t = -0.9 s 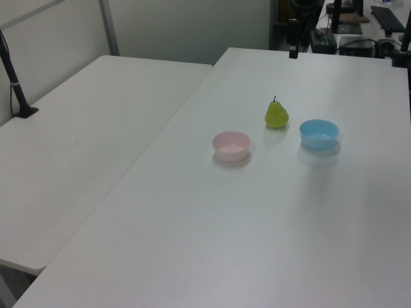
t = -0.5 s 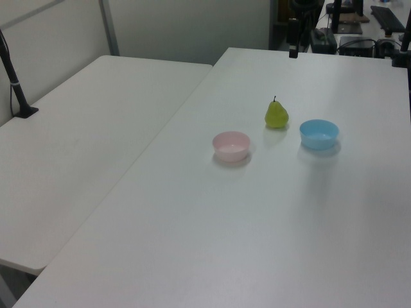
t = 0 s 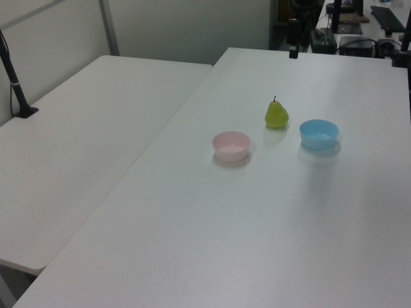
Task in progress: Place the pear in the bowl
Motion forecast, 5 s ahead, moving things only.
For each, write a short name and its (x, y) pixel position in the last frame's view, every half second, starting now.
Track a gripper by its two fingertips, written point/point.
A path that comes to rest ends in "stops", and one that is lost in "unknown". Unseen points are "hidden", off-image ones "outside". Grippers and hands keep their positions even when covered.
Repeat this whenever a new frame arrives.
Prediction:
green pear: (277, 115) (277, 115) (277, 115) (277, 115) (277, 115) (276, 115) (276, 113) (278, 99) (269, 83) (250, 99) (234, 123)
gripper: (304, 47)/(294, 58) (304, 46)/(296, 58) (300, 54)/(294, 66) (291, 78)/(286, 90) (283, 96)/(279, 110) (279, 106)/(275, 120) (276, 111)/(273, 121) (277, 98)/(275, 107) (271, 74)/(267, 84) (254, 94)/(249, 103) (234, 120)/(228, 130)

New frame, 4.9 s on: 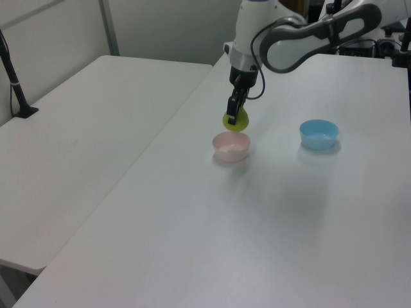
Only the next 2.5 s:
green pear: (236, 118) (229, 137) (228, 140) stops
gripper: (238, 113)/(232, 123) (231, 132)/(225, 142) (231, 137)/(225, 148) (233, 119)/(226, 132) (272, 68)/(262, 81) (299, 53)/(288, 66)

